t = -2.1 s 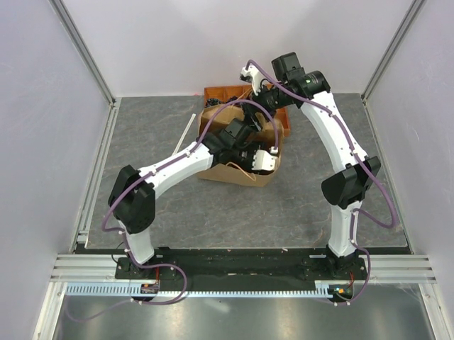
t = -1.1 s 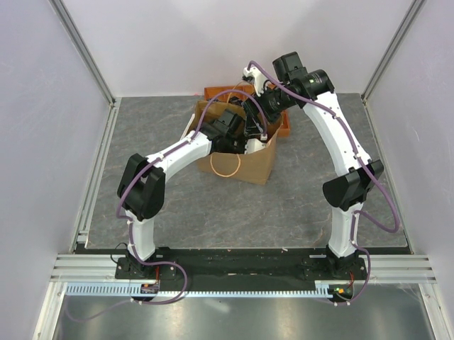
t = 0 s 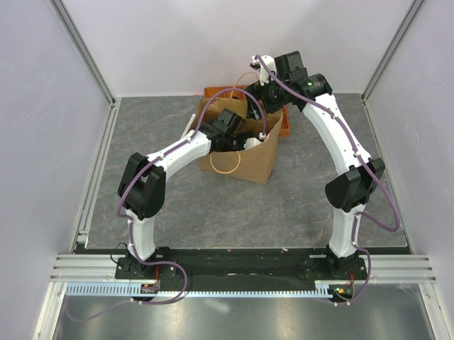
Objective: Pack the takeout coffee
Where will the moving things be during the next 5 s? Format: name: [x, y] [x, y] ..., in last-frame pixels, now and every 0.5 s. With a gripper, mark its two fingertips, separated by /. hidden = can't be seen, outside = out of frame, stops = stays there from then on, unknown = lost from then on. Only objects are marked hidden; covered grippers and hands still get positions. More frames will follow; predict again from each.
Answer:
brown paper bag: [237, 141] [237, 141] [238, 140] [237, 143] [236, 146] [237, 148] [237, 151] [236, 154] [236, 155] [236, 156] [237, 160]
robot's left gripper: [243, 152]/[242, 169] [243, 152]/[242, 169] [244, 151]/[242, 168] [243, 151]/[241, 170] [240, 149]/[238, 171] [240, 143]/[239, 166] [239, 135]/[238, 160] [229, 121]/[233, 148] [217, 109]/[228, 137] [170, 60]/[191, 68] [177, 128]/[191, 129]
robot's right gripper: [248, 116]/[266, 106] [260, 108]/[273, 101] [260, 111]/[260, 111] [258, 114]/[258, 114] [256, 118]/[256, 118] [257, 119]/[257, 119] [258, 121]/[258, 121] [259, 123]/[259, 123] [260, 128]/[260, 128] [261, 129]/[261, 129] [259, 132]/[259, 132]

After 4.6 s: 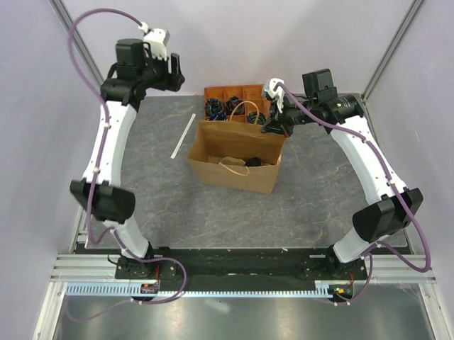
brown paper bag: [236, 157] [237, 161] [238, 167] [238, 170] [238, 171] [238, 173] [238, 174] [238, 170] [238, 162] [238, 163] [240, 157]
white wrapped straw: [184, 136] [184, 136] [184, 136] [185, 137] [189, 139] [191, 141] [193, 128] [194, 102] [200, 83] [239, 127] hidden
coffee cup with black lid: [255, 166] [255, 170] [255, 176] [255, 177] [255, 178] [255, 181] [256, 183] [256, 185] hidden hidden hidden
cardboard cup carrier: [243, 169] [243, 173] [242, 177] [242, 178] [242, 179] [241, 180] [242, 182] [242, 183] hidden hidden hidden
robot's left gripper: [168, 75]/[186, 79] [177, 130]/[190, 132] [178, 140]/[189, 142] [180, 142]/[188, 144] [187, 146]/[187, 146] [188, 151]/[188, 151] [190, 146]/[190, 146] [190, 111]/[190, 111] [196, 106]/[196, 106] [226, 138]/[226, 138] [215, 131]/[218, 149]
robot's right gripper: [261, 130]/[261, 130] [258, 133]/[258, 133] [253, 141]/[253, 141] [250, 145]/[250, 145] [250, 146]/[250, 146] [250, 146]/[250, 146] [252, 147]/[252, 147] [248, 142]/[248, 142] [253, 134]/[253, 134] stops

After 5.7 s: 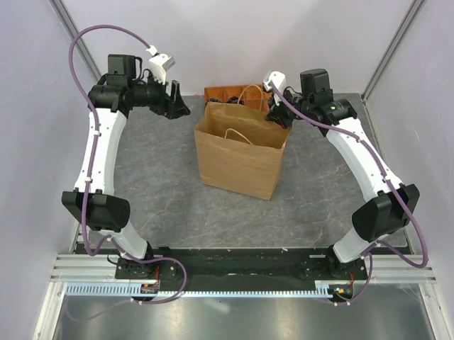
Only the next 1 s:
robot's left gripper: [176, 104]/[190, 111] [163, 119]/[181, 121] [142, 112]/[159, 109]
robot's right gripper: [266, 117]/[266, 117] [261, 119]/[271, 102] [283, 87]/[306, 69]

